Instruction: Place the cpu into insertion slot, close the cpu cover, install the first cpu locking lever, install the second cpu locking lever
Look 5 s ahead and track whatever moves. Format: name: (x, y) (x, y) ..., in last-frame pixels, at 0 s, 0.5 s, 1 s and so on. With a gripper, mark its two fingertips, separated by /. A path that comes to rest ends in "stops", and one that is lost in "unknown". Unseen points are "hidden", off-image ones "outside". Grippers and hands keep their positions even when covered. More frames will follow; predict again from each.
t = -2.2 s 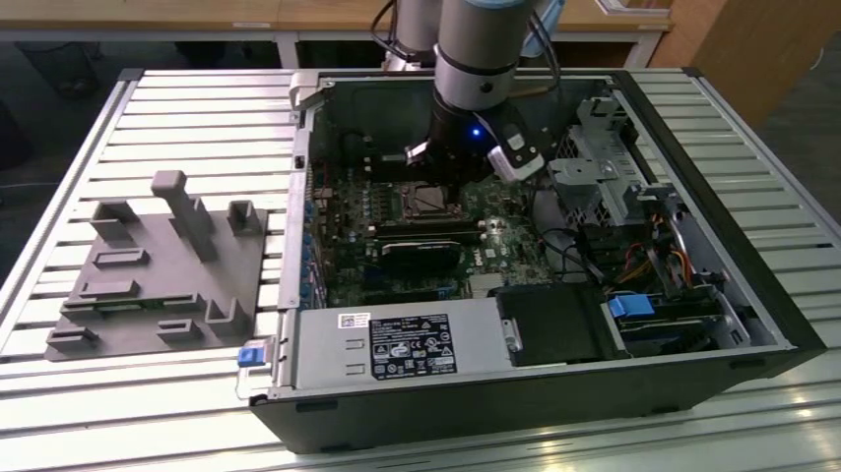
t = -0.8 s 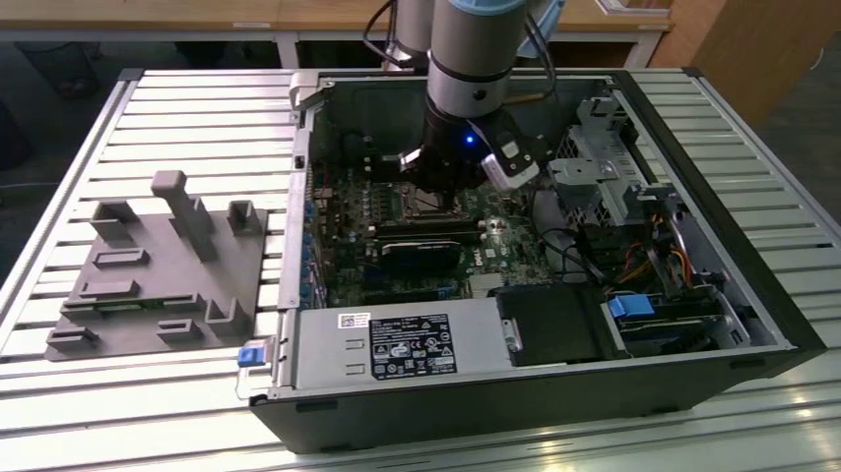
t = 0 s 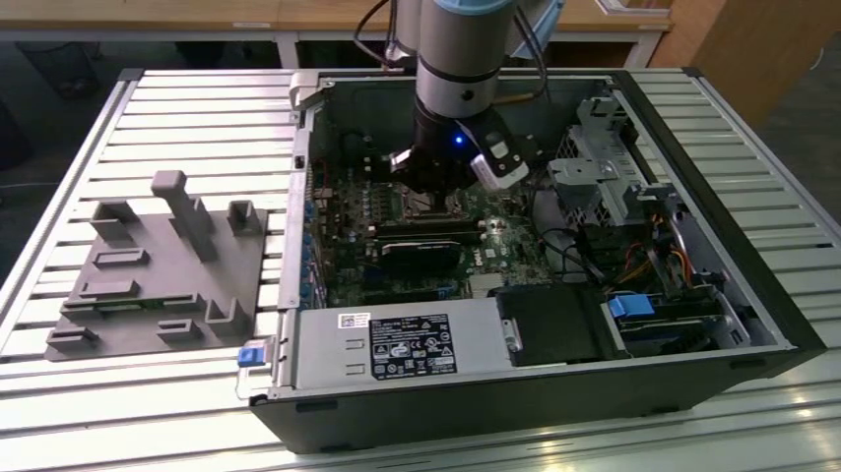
metal cpu locking lever: (442, 207) (440, 207) (437, 208) (435, 209) (434, 211) (432, 212) (431, 213) stops
gripper: (438, 215)/(436, 215) (436, 215)/(434, 215) (431, 217)/(429, 217) (427, 220)/(426, 220) (425, 222)/(424, 222) (424, 223)/(422, 223) (421, 223)/(419, 223) (417, 224)/(416, 224) stops

